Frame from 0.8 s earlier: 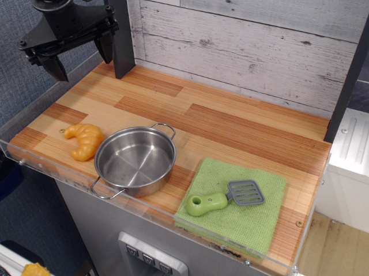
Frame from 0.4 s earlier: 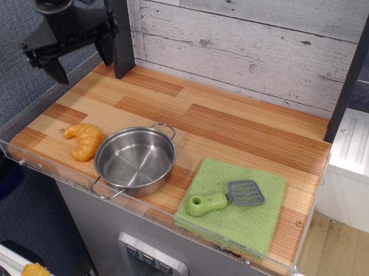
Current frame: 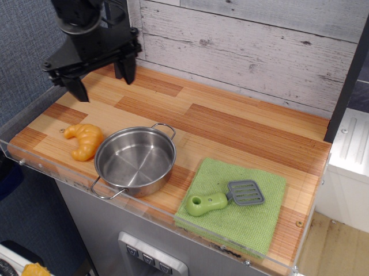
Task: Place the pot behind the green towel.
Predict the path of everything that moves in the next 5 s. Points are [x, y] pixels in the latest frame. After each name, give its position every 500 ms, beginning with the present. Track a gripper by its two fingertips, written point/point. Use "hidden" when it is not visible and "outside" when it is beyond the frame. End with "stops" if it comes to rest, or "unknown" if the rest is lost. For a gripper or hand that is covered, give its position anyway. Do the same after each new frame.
silver metal pot: [135, 161] [135, 161] [135, 161] [135, 161] [135, 161] [135, 161] [132, 139] [139, 114] [185, 94] [224, 97] [256, 116]
black robot gripper: [86, 102]/[130, 84] [77, 118]/[122, 107] [69, 134]/[113, 131] [69, 152]/[113, 153] [83, 167]/[111, 169] [92, 168]/[103, 169] [90, 145]/[97, 146] [96, 121]/[104, 121] [142, 102]/[149, 102] [181, 105]/[189, 104] [217, 122]/[224, 121]

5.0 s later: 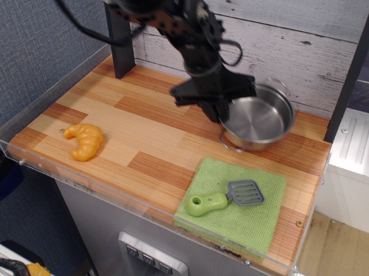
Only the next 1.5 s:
silver metal pot: [256, 116] [263, 120] [262, 121] [258, 122]
black robot gripper: [217, 122]/[224, 121] [223, 130]/[232, 128] [215, 124]/[238, 119] [204, 115]/[243, 106]

